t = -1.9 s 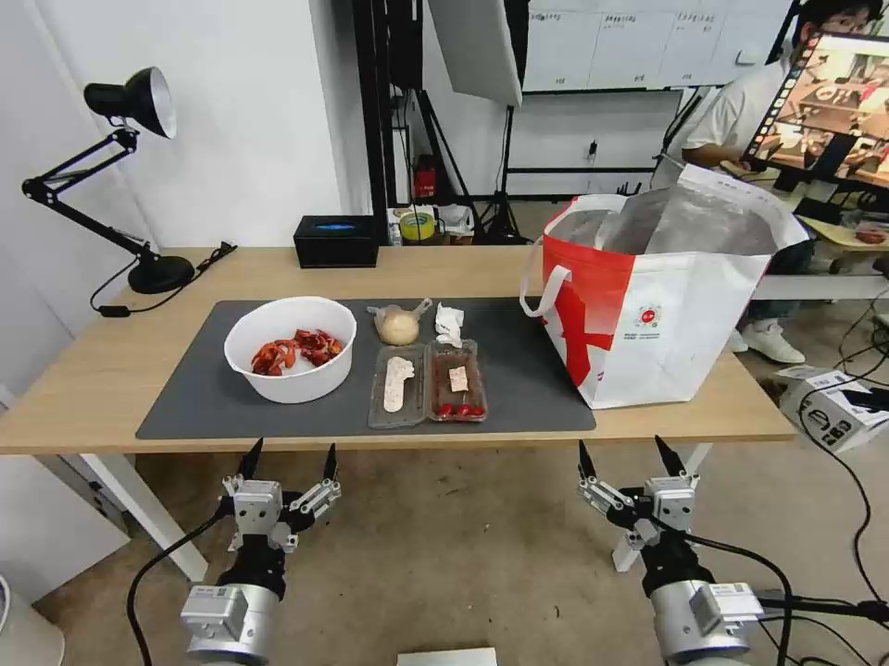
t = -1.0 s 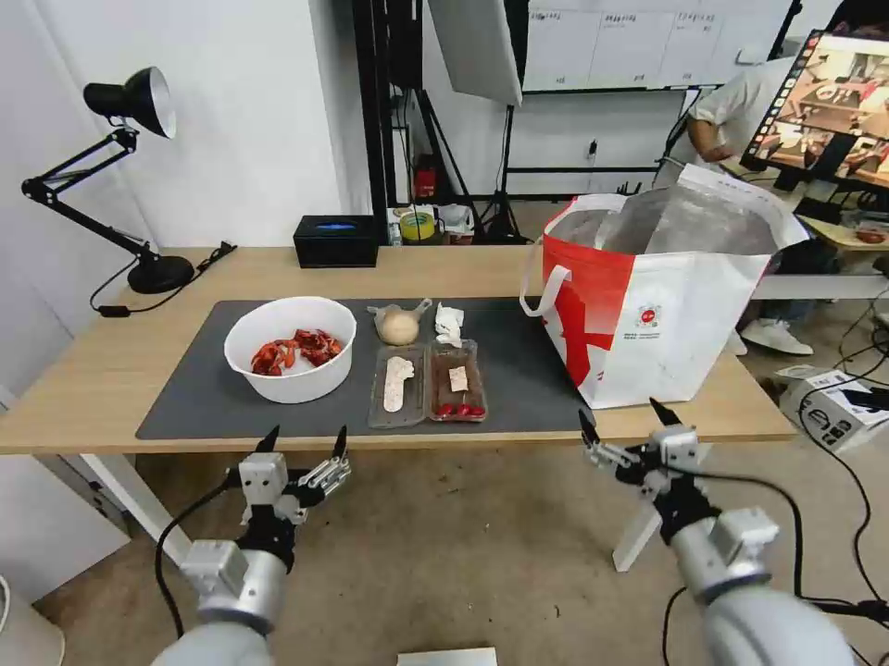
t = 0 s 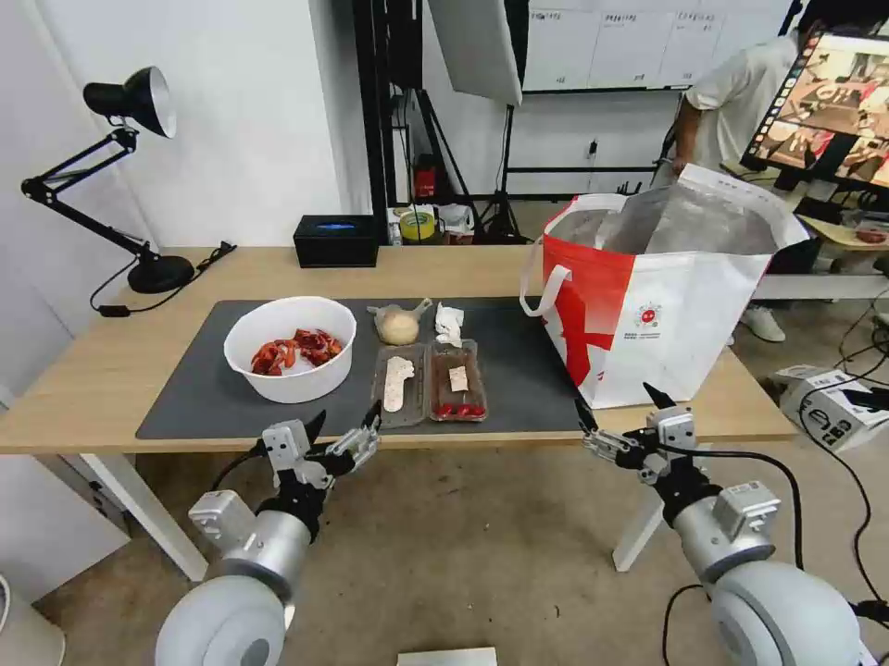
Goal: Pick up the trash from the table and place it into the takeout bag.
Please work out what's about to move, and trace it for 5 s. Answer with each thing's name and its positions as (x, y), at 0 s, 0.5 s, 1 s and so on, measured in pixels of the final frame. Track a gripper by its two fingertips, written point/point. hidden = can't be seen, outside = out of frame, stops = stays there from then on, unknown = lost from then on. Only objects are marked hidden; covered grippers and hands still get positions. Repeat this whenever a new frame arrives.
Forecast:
clear plastic clamshell food box: (428, 383) (428, 383) (428, 383) (428, 383) (428, 383) (428, 381) (435, 378) (447, 377) (452, 377) stops
robot's left gripper: (324, 414)/(380, 399) (358, 419)/(394, 384) (388, 431)/(417, 389) (403, 435)/(432, 393) (402, 434)/(432, 393) (403, 426)/(430, 383) (400, 399)/(426, 357) (402, 380)/(427, 338) (439, 376)/(468, 337) (454, 366)/(493, 339) (467, 357)/(490, 369)
robot's right gripper: (646, 388)/(577, 404) (639, 391)/(572, 407) (637, 395)/(570, 412) (638, 400)/(573, 417) (640, 403)/(575, 419) (640, 407)/(575, 423) (637, 409)/(572, 426) (637, 411)/(572, 427) (638, 417)/(573, 433) (642, 427)/(577, 441) (649, 407)/(583, 415)

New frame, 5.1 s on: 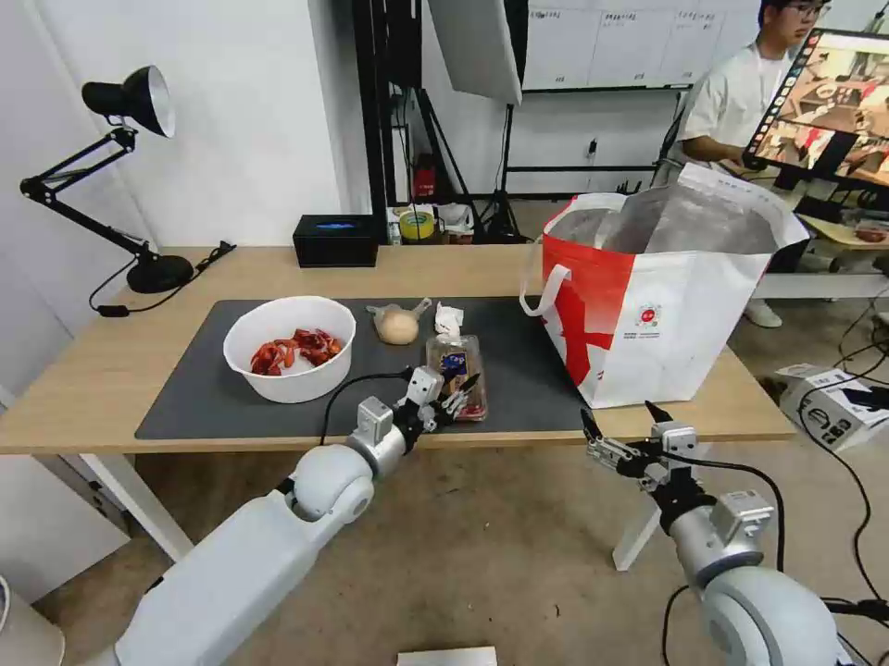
clear plastic clamshell food box: (456, 377) (456, 377) (456, 377) (456, 377) (456, 377) (453, 377) (448, 378) (446, 380) (444, 379) (446, 372) (473, 305)
robot's left gripper: (464, 365)/(480, 374) (458, 382)/(458, 382) (454, 383)/(454, 384) (449, 382)/(449, 382) (450, 386)/(450, 386) (448, 385)/(448, 385) (451, 386)/(451, 386) (446, 381)/(447, 381) (434, 379)/(434, 379) (399, 381)/(407, 385) (360, 403)/(400, 419)
robot's right gripper: (648, 406)/(584, 414) (626, 379)/(570, 379) (567, 374)/(529, 358) (512, 369)/(475, 347) (485, 366)/(446, 344) (475, 380)/(436, 358) (459, 379)/(422, 358) (461, 377)/(443, 368) (455, 371)/(455, 371) (456, 356)/(456, 356) (480, 294)/(479, 294)

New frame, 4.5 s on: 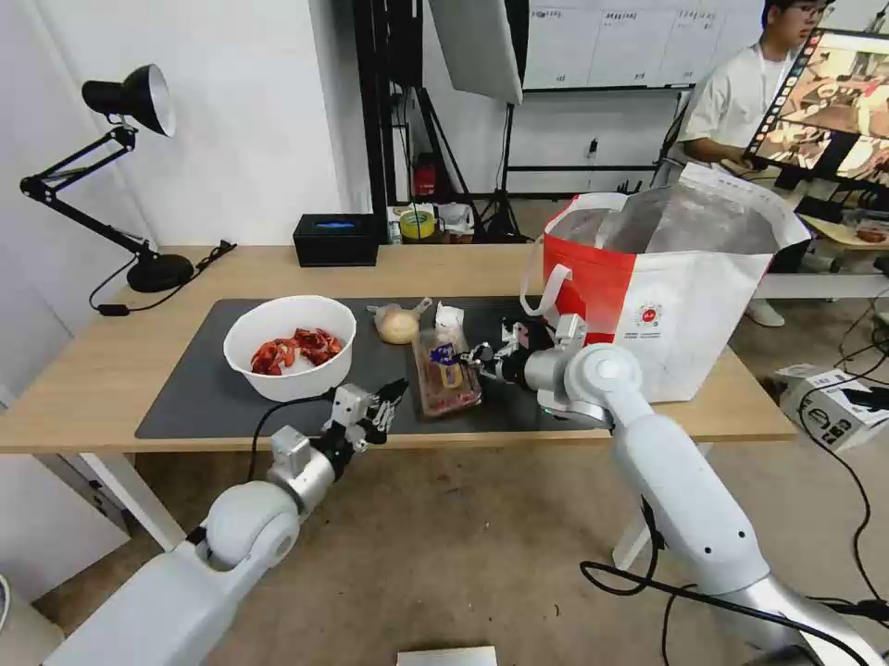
clear plastic clamshell food box: (446, 372) (473, 305) (608, 179) (686, 162) (665, 206) (654, 218) hidden hidden hidden hidden hidden
robot's left gripper: (399, 381)/(407, 385) (360, 403)/(400, 419) (320, 396)/(375, 416) (326, 396)/(381, 415) (325, 397)/(380, 417) (327, 401)/(382, 420) (324, 398)/(380, 416) (314, 392)/(370, 409) (294, 398)/(352, 413) (274, 414)/(332, 427) (265, 424)/(323, 436)
robot's right gripper: (456, 356)/(456, 356) (480, 294)/(479, 294) (632, 153)/(632, 153) (708, 160)/(708, 160) (683, 201)/(682, 201) (675, 227)/(663, 218) (683, 234)/(648, 209) (672, 209)/(623, 187) (610, 266)/(553, 285) (594, 367)/(539, 387) (592, 426)/(538, 440)

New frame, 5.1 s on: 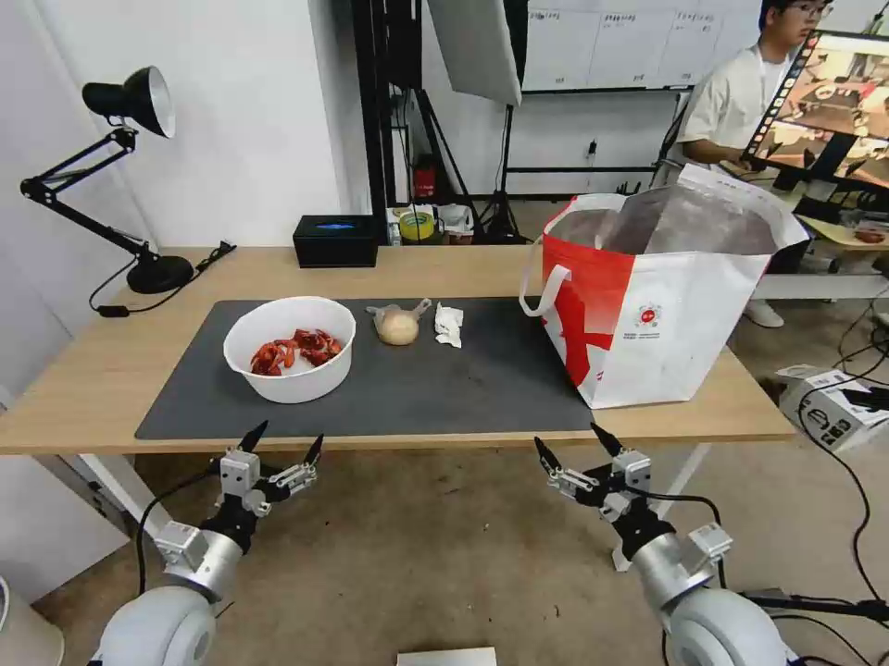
crumpled white tissue: (449, 325) (449, 325) (449, 325) (449, 325) (449, 325) (449, 325) (449, 325) (446, 322) (442, 318) (450, 291) (514, 207)
robot's right gripper: (591, 427)/(537, 442) (580, 426)/(526, 441) (544, 405)/(492, 423) (494, 343)/(445, 354) (472, 302)/(425, 309) (473, 309)/(428, 320) (466, 314)/(423, 325) (454, 321)/(428, 328) (446, 328)/(444, 329) (454, 298)/(453, 299) (517, 218)/(517, 218)

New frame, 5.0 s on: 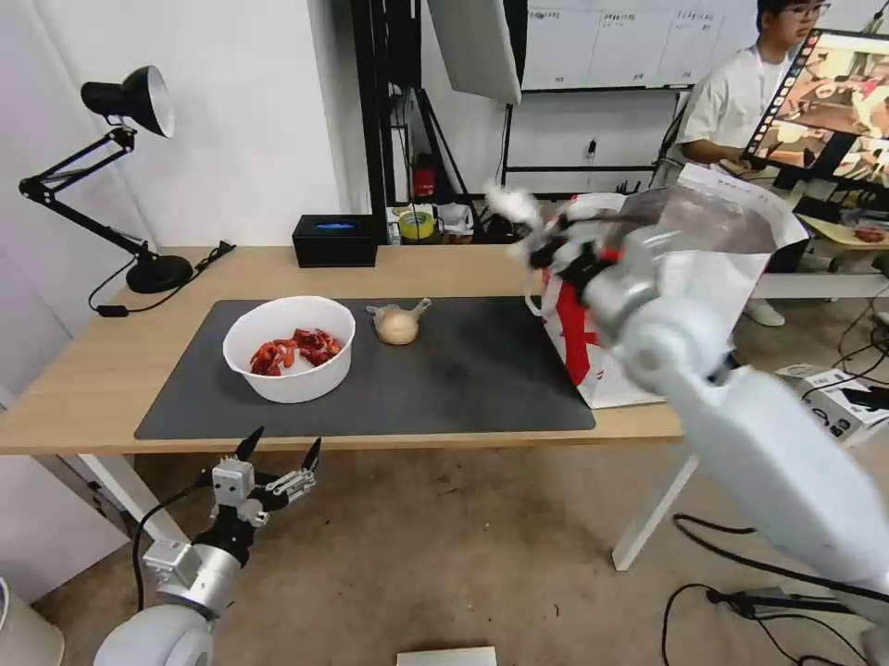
crumpled white tissue: (514, 207) (643, 144) hidden hidden hidden hidden hidden hidden hidden hidden hidden
robot's left gripper: (260, 431)/(320, 441) (278, 428)/(337, 440) (288, 426)/(346, 439) (290, 422)/(348, 436) (286, 420)/(344, 434) (279, 424)/(338, 436) (272, 432)/(331, 443) (272, 437)/(332, 449) (270, 444)/(330, 455) (268, 444)/(328, 456) (263, 449)/(323, 459)
robot's right gripper: (517, 218)/(517, 218) (643, 163)/(643, 163) (658, 192)/(645, 192) (677, 202)/(629, 202) (659, 187)/(595, 191) (591, 303)/(531, 324) (586, 406)/(527, 424) (598, 444)/(541, 455) (594, 445)/(537, 457) (570, 380)/(515, 395) (505, 306)/(455, 322)

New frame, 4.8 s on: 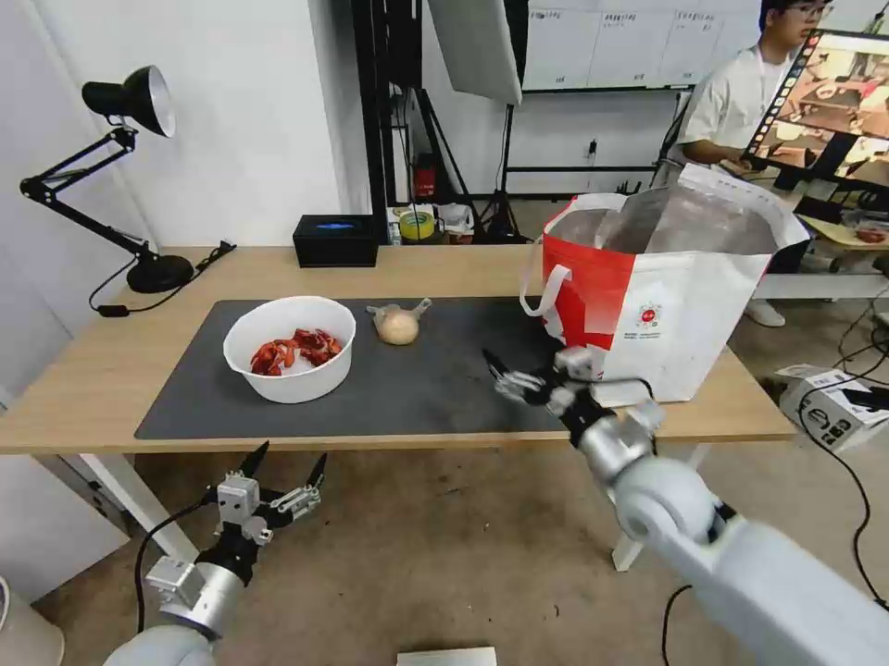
plastic-wrapped round bun: (399, 325) (399, 325) (399, 325) (397, 325) (394, 322) (395, 321) (413, 313) (470, 296) (543, 276) (617, 222) (666, 189)
robot's left gripper: (265, 446)/(326, 457) (257, 452)/(317, 461) (252, 455)/(313, 463) (249, 453)/(310, 461) (249, 455)/(311, 463) (251, 457)/(312, 466) (254, 460)/(316, 469) (266, 457)/(327, 467) (276, 454)/(337, 465) (284, 454)/(345, 467) (286, 453)/(347, 465)
robot's right gripper: (532, 331)/(480, 349) (462, 284)/(416, 296) (432, 289)/(389, 300) (418, 306)/(378, 320) (413, 313)/(375, 328) (403, 319)/(386, 326) (412, 317)/(409, 318) (467, 294)/(463, 295) (521, 287)/(518, 288) (626, 208)/(621, 208) (673, 181)/(669, 180)

